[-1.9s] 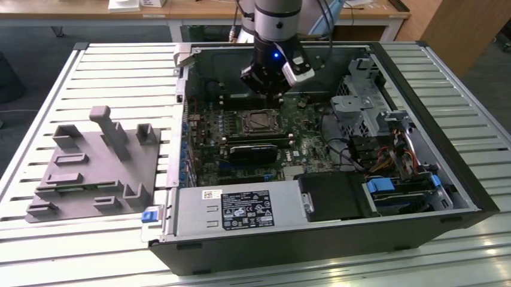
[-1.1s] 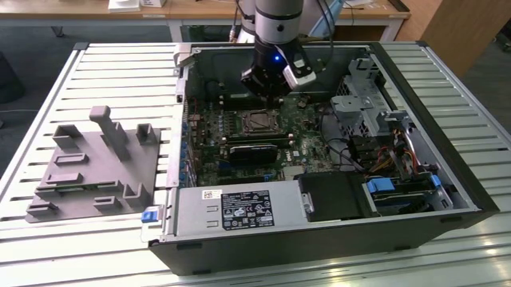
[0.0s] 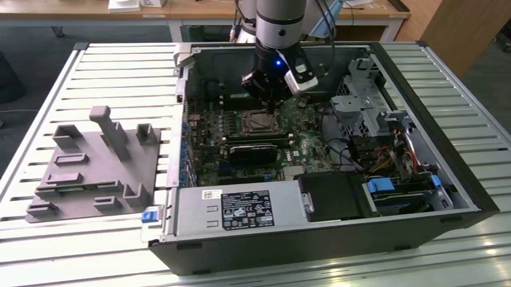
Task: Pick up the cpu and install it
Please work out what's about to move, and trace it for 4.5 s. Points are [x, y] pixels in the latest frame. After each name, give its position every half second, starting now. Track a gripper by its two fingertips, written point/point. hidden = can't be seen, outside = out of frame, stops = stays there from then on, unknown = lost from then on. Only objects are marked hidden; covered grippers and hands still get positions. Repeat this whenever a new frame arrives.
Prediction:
gripper: [270, 116]/[269, 116] [270, 119]/[270, 119] [271, 121]/[270, 121] [269, 123]/[268, 123] [269, 127]/[269, 127] [267, 129]/[267, 129] [259, 130]/[259, 130] [258, 129]/[258, 129] [258, 131]/[258, 131] [254, 132]/[254, 132]

